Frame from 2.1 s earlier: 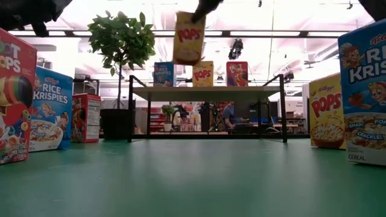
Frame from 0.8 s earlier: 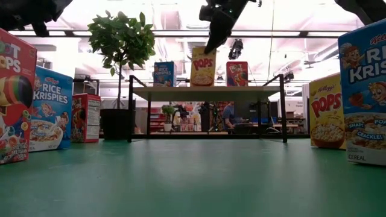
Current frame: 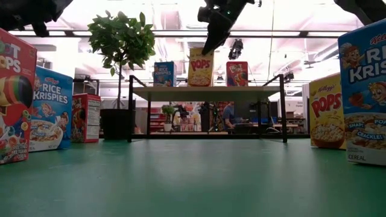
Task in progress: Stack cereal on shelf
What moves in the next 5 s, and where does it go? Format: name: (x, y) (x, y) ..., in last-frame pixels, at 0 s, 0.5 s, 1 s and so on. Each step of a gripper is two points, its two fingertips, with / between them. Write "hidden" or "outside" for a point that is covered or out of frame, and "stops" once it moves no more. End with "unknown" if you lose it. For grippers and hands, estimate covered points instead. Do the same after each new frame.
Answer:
robot's left gripper: outside outside outside outside outside outside outside outside outside outside (166, 26)/(166, 26)
robot's right gripper: (203, 54)/(203, 55) (203, 56)/(203, 58) (200, 45)/(201, 48) (220, 47)/(220, 47) (214, 60)/(214, 60) (214, 55)/(214, 55) (198, 35)/(198, 35) (196, 21)/(196, 21) (197, 31)/(197, 31) (221, 30)/(221, 30) (247, 17)/(247, 17)

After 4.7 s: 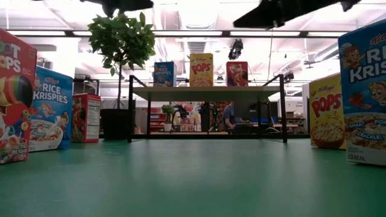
robot's left gripper: (151, 5)/(151, 5) (172, 44)/(172, 44) (180, 55)/(180, 55) (186, 55)/(186, 55) (188, 57)/(188, 57) (188, 56)/(188, 56) (186, 43)/(186, 43) (154, 5)/(154, 5) (140, 12)/(140, 12) (144, 19)/(144, 19) (144, 19)/(144, 19)
robot's right gripper: (234, 23)/(234, 23) (252, 13)/(252, 13) (251, 15)/(251, 15) (251, 15)/(251, 15) (251, 14)/(251, 14) (251, 14)/(251, 14) (248, 16)/(248, 16) (243, 17)/(243, 17) (224, 25)/(224, 25) (200, 40)/(200, 40) (192, 57)/(192, 57)

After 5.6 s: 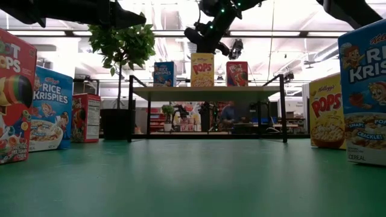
robot's left gripper: (144, 19)/(144, 19) (144, 19)/(144, 19) (143, 19)/(143, 19) (143, 19)/(143, 19) (143, 19)/(143, 19) (141, 13)/(141, 13) outside outside outside stops
robot's right gripper: (195, 62)/(195, 62) (192, 61)/(192, 61) (191, 59)/(191, 59) (199, 44)/(199, 44) (206, 25)/(206, 25) (201, 7)/(201, 7) (232, 21)/(232, 21) (289, 56)/(289, 56) (308, 58)/(315, 62) (332, 81)/(346, 82) (333, 92)/(342, 92)

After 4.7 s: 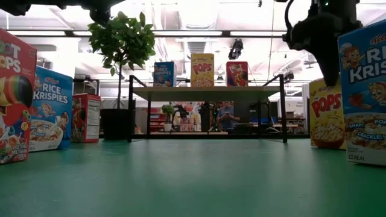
yellow Pops cereal box: (330, 111) (326, 105) (253, 41) (230, 51) (224, 64) (223, 66) (223, 68) (223, 68) (222, 68) (217, 67) (205, 66)
robot's right gripper: (332, 85)/(345, 86) (327, 84)/(334, 85) (256, 26)/(260, 31) (232, 40)/(232, 42) (225, 55)/(224, 56) (222, 49)/(221, 51) (224, 38)/(225, 40) (237, 29)/(237, 29) (244, 64)/(244, 64) (229, 66)/(229, 66) (218, 66)/(218, 66)

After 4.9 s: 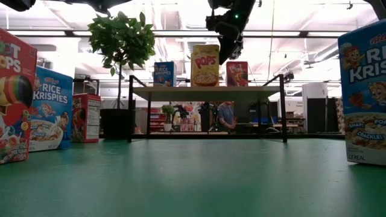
blue Rice Krispies cereal box: (372, 93) (372, 93) (372, 93) (372, 93) (372, 93) (372, 93) (372, 93) (371, 90) (329, 62) (188, 11) (169, 15)
robot's right gripper: (219, 65)/(219, 65) (215, 67)/(215, 67) (222, 60)/(222, 60) (243, 46)/(243, 46) (317, 25)/(317, 25) outside outside outside outside/(344, 11) outside outside/(182, 3)

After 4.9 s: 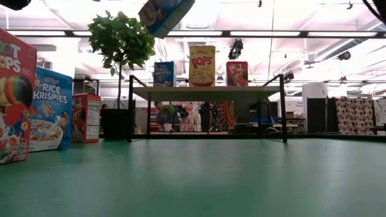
blue Rice Krispies cereal box: (169, 10) (165, 38) (163, 58) (167, 64) stops
robot's left gripper: outside outside outside outside outside outside outside (154, 3)/(154, 3) (171, 26)/(171, 26) (174, 39)/(174, 39) (175, 46)/(175, 46)
robot's right gripper: outside (173, 29)/(176, 29) (168, 46)/(172, 46) (163, 42)/(168, 42) (164, 32)/(169, 32) (183, 6)/(187, 8) (208, 8)/(209, 11) (222, 0)/(222, 1) (233, 4)/(233, 5) (242, 4)/(242, 5) (241, 9)/(240, 9)

